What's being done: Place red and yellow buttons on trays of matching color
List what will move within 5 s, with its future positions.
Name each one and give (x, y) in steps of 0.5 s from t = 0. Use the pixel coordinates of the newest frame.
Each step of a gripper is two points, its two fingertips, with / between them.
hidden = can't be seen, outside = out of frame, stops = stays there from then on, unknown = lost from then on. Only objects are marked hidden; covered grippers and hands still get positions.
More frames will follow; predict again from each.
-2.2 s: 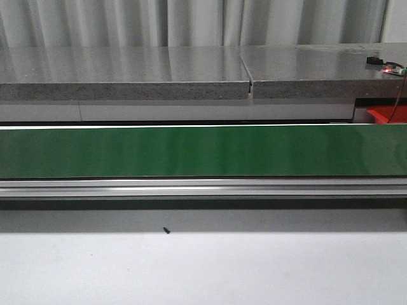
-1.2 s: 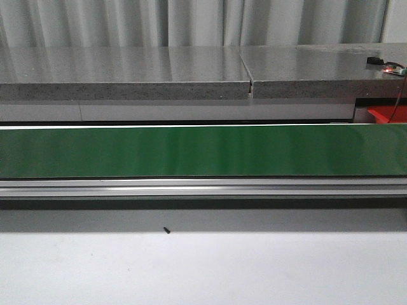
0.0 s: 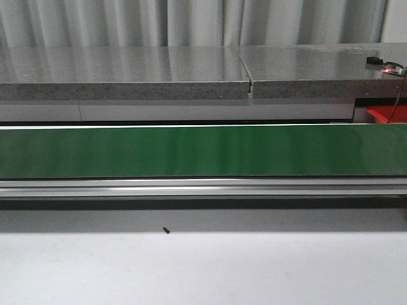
yellow push button: hidden hidden hidden hidden hidden hidden (4, 143) (12, 135) (28, 131) (47, 131) (67, 130)

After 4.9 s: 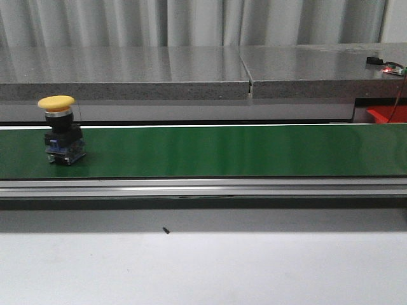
yellow push button: (62, 130) (83, 130) (104, 130) (126, 130) (146, 130) (166, 129) (187, 129) (208, 128) (229, 128) (249, 128) (270, 128)
red push button: hidden hidden hidden hidden hidden hidden (1, 146) (4, 134) (14, 129) (32, 129) (51, 128)
robot's right gripper: outside outside outside outside outside outside outside outside outside outside (394, 33)/outside

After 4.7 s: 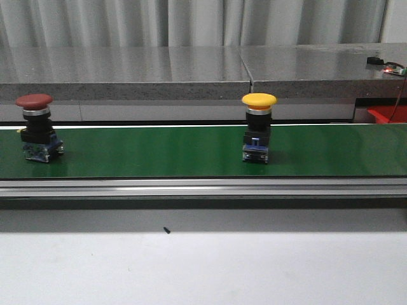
yellow push button: (258, 128) (278, 128) (300, 127) (315, 121) hidden hidden hidden hidden hidden hidden hidden
red push button: (39, 128) (59, 128) (79, 128) (99, 127) (119, 127) (141, 127) (161, 127) (180, 126) (199, 126) (220, 126) (242, 126)
robot's right gripper: outside (362, 58)/(403, 55) (314, 107)/(350, 102) (316, 122)/(338, 118) (378, 76)/(403, 74) outside outside outside outside outside outside

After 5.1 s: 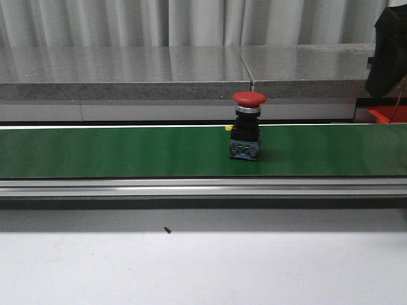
red push button: (246, 126) (269, 126) (291, 125) hidden hidden hidden hidden hidden hidden hidden hidden
robot's right gripper: (398, 93)/outside (351, 124)/(385, 117) (311, 125)/(340, 121) (309, 121)/(325, 119) (357, 79)/(375, 78) outside outside outside outside outside outside

